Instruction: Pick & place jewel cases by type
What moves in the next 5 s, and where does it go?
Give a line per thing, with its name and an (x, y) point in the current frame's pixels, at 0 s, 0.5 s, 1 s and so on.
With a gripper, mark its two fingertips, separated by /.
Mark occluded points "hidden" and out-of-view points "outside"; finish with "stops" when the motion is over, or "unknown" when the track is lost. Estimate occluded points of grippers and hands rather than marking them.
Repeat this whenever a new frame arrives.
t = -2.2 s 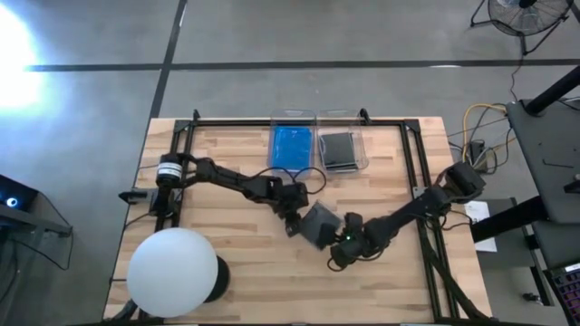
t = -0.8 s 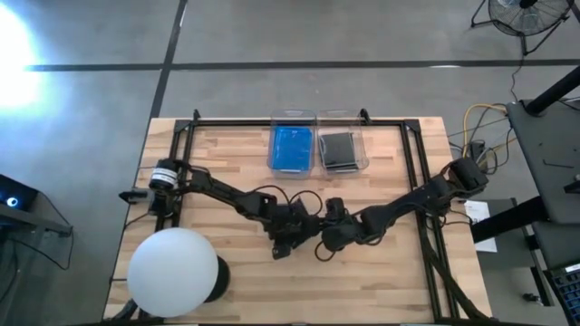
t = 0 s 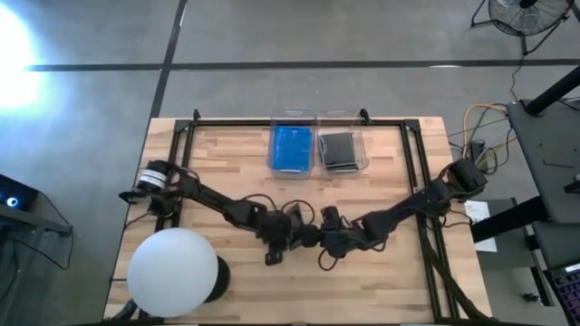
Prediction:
black jewel case: (295, 222) (298, 218) (298, 216) (303, 212) (338, 173) (349, 142) (333, 143) (338, 150) stops
robot's left gripper: (288, 243)/(289, 247) (286, 238)/(286, 241) (285, 238)/(286, 242) (272, 230)/(273, 233) (263, 217)/(264, 219) (264, 214)/(266, 216) (264, 214)/(266, 216) (264, 214)/(265, 216) (264, 213)/(265, 216) (271, 204)/(271, 206) (246, 183)/(246, 185)
robot's right gripper: (296, 233)/(304, 233) (298, 231)/(305, 232) (303, 228)/(305, 229) (309, 230)/(309, 230) (350, 190)/(351, 190) (356, 152)/(356, 152) (339, 150)/(339, 150) (341, 154)/(346, 156) (374, 131)/(384, 132) (353, 156)/(358, 152) (374, 178)/(375, 173)

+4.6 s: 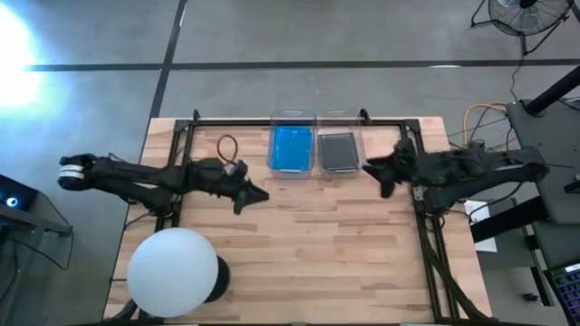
robot's left gripper: (269, 195)/(269, 198) (240, 183)/(239, 185) (222, 195)/(221, 198) (231, 197)/(229, 199) stops
robot's right gripper: (360, 163)/(364, 158) (372, 179)/(373, 173) (372, 185)/(372, 180) (365, 192)/(366, 186) (362, 195)/(364, 190) (362, 195)/(364, 190) (362, 195)/(364, 189) (362, 195)/(364, 189) (362, 195)/(364, 190) (362, 200)/(362, 194) (367, 200)/(366, 192)

